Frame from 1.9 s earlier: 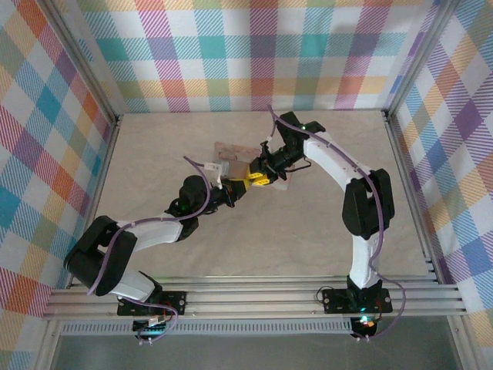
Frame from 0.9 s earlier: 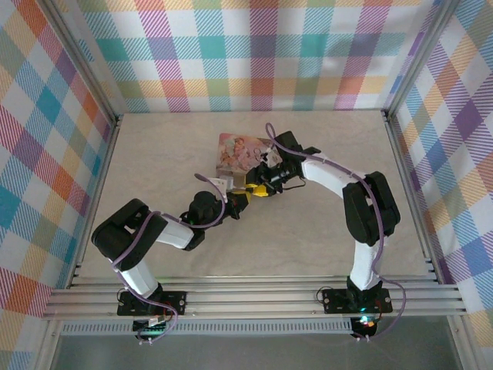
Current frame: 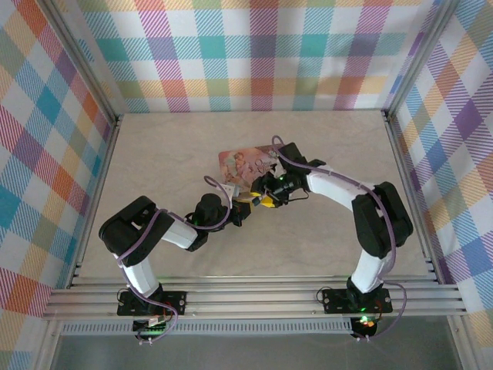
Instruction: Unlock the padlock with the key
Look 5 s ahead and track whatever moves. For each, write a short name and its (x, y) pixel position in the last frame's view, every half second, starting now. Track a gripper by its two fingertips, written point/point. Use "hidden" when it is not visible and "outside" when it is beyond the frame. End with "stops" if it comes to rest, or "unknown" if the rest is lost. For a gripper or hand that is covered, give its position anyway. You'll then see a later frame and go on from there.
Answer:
robot's right gripper: (251, 194)/(261, 202) (255, 196)/(264, 204) (254, 194)/(263, 202) (255, 195)/(264, 203) (262, 197)/(272, 205) (256, 198)/(266, 207) (255, 196)/(264, 205) (254, 194)/(264, 203) (251, 193)/(259, 200) (253, 195)/(258, 199) (258, 195)/(261, 197)

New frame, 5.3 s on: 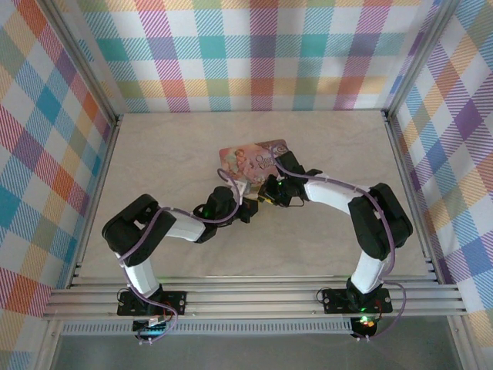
robot's left gripper: (259, 202)/(259, 202) (255, 201)/(263, 204) (244, 204)/(250, 203) (253, 206)/(257, 204) (254, 200)/(258, 197) (256, 198)/(257, 198) stops
robot's right gripper: (260, 195)/(263, 198) (259, 195)/(262, 198) (258, 194)/(261, 196) (258, 193)/(261, 195) (258, 193)/(261, 195) (259, 192)/(261, 195) (257, 191)/(263, 196) (257, 191)/(262, 195) (252, 188)/(263, 198) (256, 188)/(265, 197) (262, 193)/(264, 195)

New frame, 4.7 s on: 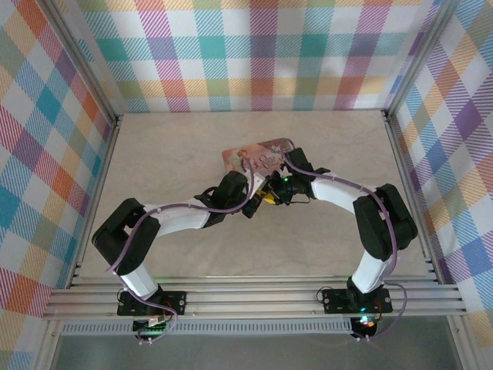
small blue padlock: hidden hidden hidden (275, 201) (284, 195) (280, 205) (269, 222) (262, 229) stops
small metal keys on a ring: hidden hidden hidden (270, 207) (280, 201) (277, 210) (267, 229) (260, 241) stops
robot's left gripper: (260, 198)/(260, 198) (260, 199)/(261, 199) (254, 197)/(262, 202) (247, 194)/(254, 195) (244, 193)/(251, 194) (217, 191)/(242, 193) (190, 200)/(218, 198) (178, 205)/(207, 201) (156, 175)/(187, 173) (138, 183)/(165, 174) (156, 176)/(182, 174)
robot's right gripper: (259, 190)/(265, 196) (262, 194)/(264, 196) (270, 201)/(272, 203) (275, 199)/(276, 201) (283, 191)/(284, 193) (286, 194)/(288, 195) (264, 226)/(266, 226) (260, 225)/(272, 227) (296, 170)/(322, 173) (332, 164)/(360, 168) (332, 159)/(359, 162)

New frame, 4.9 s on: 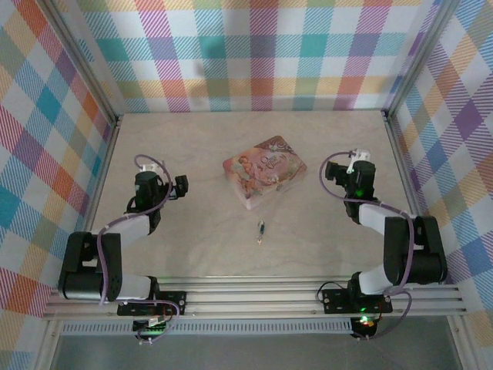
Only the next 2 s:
robot's left gripper: (155, 180)/(181, 177) (162, 163)/(187, 163) (156, 174)/(182, 172) (158, 184)/(183, 182) (159, 183)/(184, 181)
robot's right gripper: (334, 163)/(360, 166) (330, 160)/(355, 162) (330, 159)/(356, 159) (329, 178)/(356, 179) (329, 179)/(355, 181)

